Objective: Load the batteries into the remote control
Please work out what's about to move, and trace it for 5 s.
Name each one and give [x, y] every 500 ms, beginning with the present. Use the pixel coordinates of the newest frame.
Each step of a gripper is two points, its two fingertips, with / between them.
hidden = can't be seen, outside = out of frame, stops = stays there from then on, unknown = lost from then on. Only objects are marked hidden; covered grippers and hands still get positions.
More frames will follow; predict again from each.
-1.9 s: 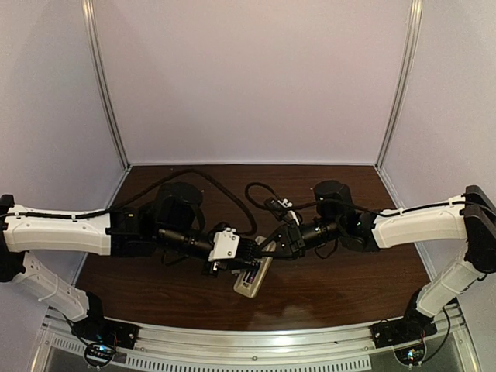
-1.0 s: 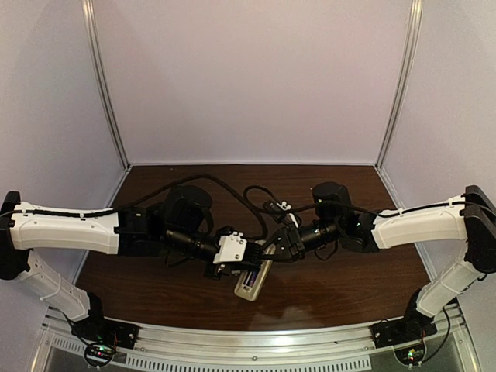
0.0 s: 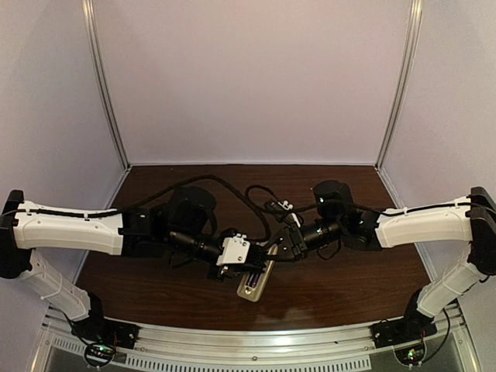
grey remote control: [258, 270] [260, 270] [261, 268] [263, 266] [261, 264] [260, 263] [259, 263] [257, 263] [255, 259] [255, 251] [258, 229]
purple battery: [253, 278] [254, 278] [256, 276] [258, 275] hidden hidden hidden hidden hidden [250, 257] [253, 234]
robot's left gripper: [264, 269]/[263, 272] [265, 269]/[264, 272] [267, 269]/[266, 273] [269, 266]/[268, 271] [268, 263]/[265, 275] [265, 261]/[264, 267] [266, 263]/[266, 264] [264, 259]/[263, 273] [260, 255]/[259, 271] [231, 230]/[238, 273] [218, 214]/[236, 230]
robot's right gripper: [257, 256]/[258, 258] [259, 255]/[260, 256] [261, 252]/[262, 254] [263, 251]/[264, 253] [261, 249]/[263, 251] [258, 246]/[259, 248] [258, 247]/[259, 249] [257, 248]/[258, 250] [255, 247]/[256, 249] [257, 238]/[258, 239] [262, 216]/[264, 217]

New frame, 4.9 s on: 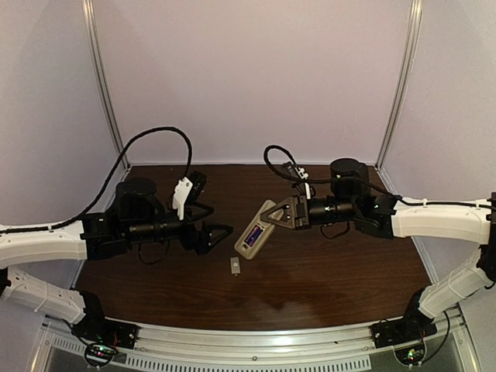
grey remote control: [258, 229] [260, 227] [260, 227] [260, 228] [260, 230] [261, 231] [262, 231] [262, 231] [265, 231] [271, 229] [273, 223]
purple battery: [253, 235] [254, 232] [254, 232] [254, 234] [255, 236] [255, 237] [255, 236] [256, 236] [259, 236] [264, 234] [266, 228]
robot's left gripper: [214, 211]/[233, 230] [243, 229]/[253, 234] [249, 225]/[258, 224] [253, 228]/[261, 227] [255, 228]/[262, 227] [256, 228]/[262, 228] [256, 228]/[263, 228] [258, 227]/[265, 229] [259, 229]/[265, 232] [256, 238]/[262, 240] [254, 230]/[263, 235]
robot's right gripper: [262, 217]/[264, 218] [262, 214]/[265, 215] [262, 215]/[265, 215] [263, 216]/[266, 216] [262, 218]/[266, 218] [263, 219]/[266, 219] [263, 218]/[267, 218] [264, 217]/[268, 218] [266, 218]/[269, 220] [272, 215]/[275, 216] [274, 211]/[277, 213]

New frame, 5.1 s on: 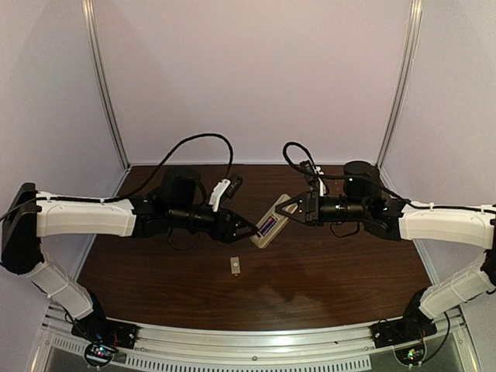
grey remote control: [274, 221] [287, 232] [285, 234] [283, 236] [281, 238] [277, 248] [273, 266] [270, 277] stops
purple battery: [267, 226] [281, 236] [277, 238] [273, 240] hidden hidden hidden hidden hidden [263, 278] [263, 278]
robot's left gripper: [246, 224]/[256, 230] [219, 223]/[231, 237] [243, 250]/[253, 273] [268, 238]/[283, 261] [273, 234]/[283, 247] [266, 251]/[275, 265] [266, 270]/[272, 284] [266, 273]/[272, 287] [263, 270]/[271, 289] [229, 246]/[238, 261] [228, 266]/[231, 274]
robot's right gripper: [276, 209]/[279, 211] [291, 220]/[293, 222] [287, 230]/[289, 231] [280, 228]/[282, 229] [280, 227]/[282, 229] [293, 214]/[303, 222] [316, 219]/[328, 228] [318, 218]/[329, 227] [317, 219]/[329, 227] [307, 228]/[318, 233] [301, 231]/[311, 234]

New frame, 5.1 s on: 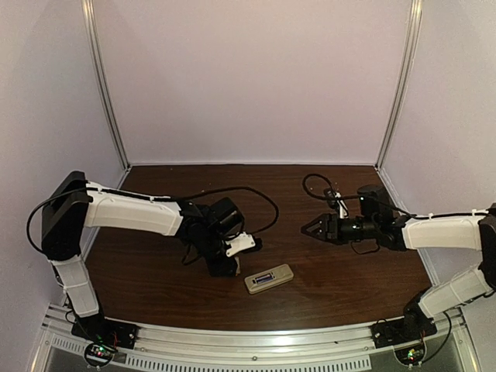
small grey battery cover: [235, 266] hidden hidden [242, 225] [249, 212] [246, 207] [244, 208] hidden [270, 198] [286, 195] [295, 195]
robot's left gripper: [231, 267]/[233, 276] [235, 270]/[237, 277] [238, 272]/[238, 273] [242, 224]/[242, 224] [244, 214]/[243, 214] [238, 208]/[238, 208] [240, 210]/[240, 210] [241, 210]/[240, 210] [236, 204]/[231, 202] [223, 251]/[244, 268] [228, 275]/[248, 298]
robot's right gripper: [302, 230]/[312, 233] [304, 225]/[313, 227] [305, 228]/[315, 229] [304, 216]/[314, 212] [279, 217]/[289, 194] [251, 233]/[262, 202] [245, 224]/[257, 198] [244, 219]/[249, 208] [255, 218]/[261, 207] [291, 202]/[297, 194] [292, 205]/[298, 198]

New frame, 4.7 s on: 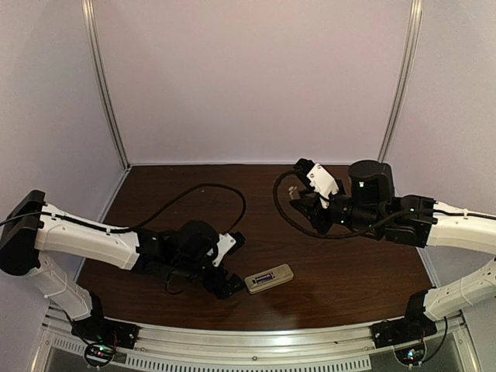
small grey battery cover: [294, 193] [295, 196] [297, 199] [285, 214] [269, 237] [260, 255] [258, 261] [259, 264] stops
robot's left gripper: [223, 265]/[244, 285] [228, 277]/[248, 300] [231, 269]/[253, 291] [221, 256]/[245, 275] [203, 236]/[230, 246] [191, 234]/[218, 241] [193, 233]/[220, 241] [194, 235]/[221, 243] stops
robot's right gripper: [292, 202]/[298, 195] [293, 205]/[298, 198] [294, 208]/[300, 201] [287, 220]/[292, 213] [265, 243]/[272, 239] [259, 260]/[266, 256] [258, 267]/[265, 263] [259, 271]/[265, 266] stops

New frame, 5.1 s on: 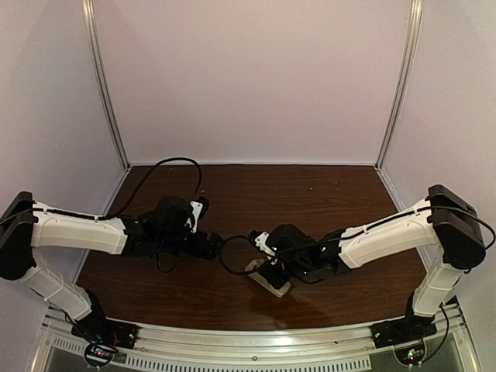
robot's left gripper: [197, 235]/[224, 243] [202, 235]/[227, 243] [224, 237]/[236, 242] [224, 237]/[237, 242] [225, 240]/[237, 245] [229, 244]/[241, 249] [229, 245]/[241, 250] [226, 244]/[238, 249] [233, 246]/[241, 250] [239, 252]/[246, 256] [244, 253]/[251, 256]

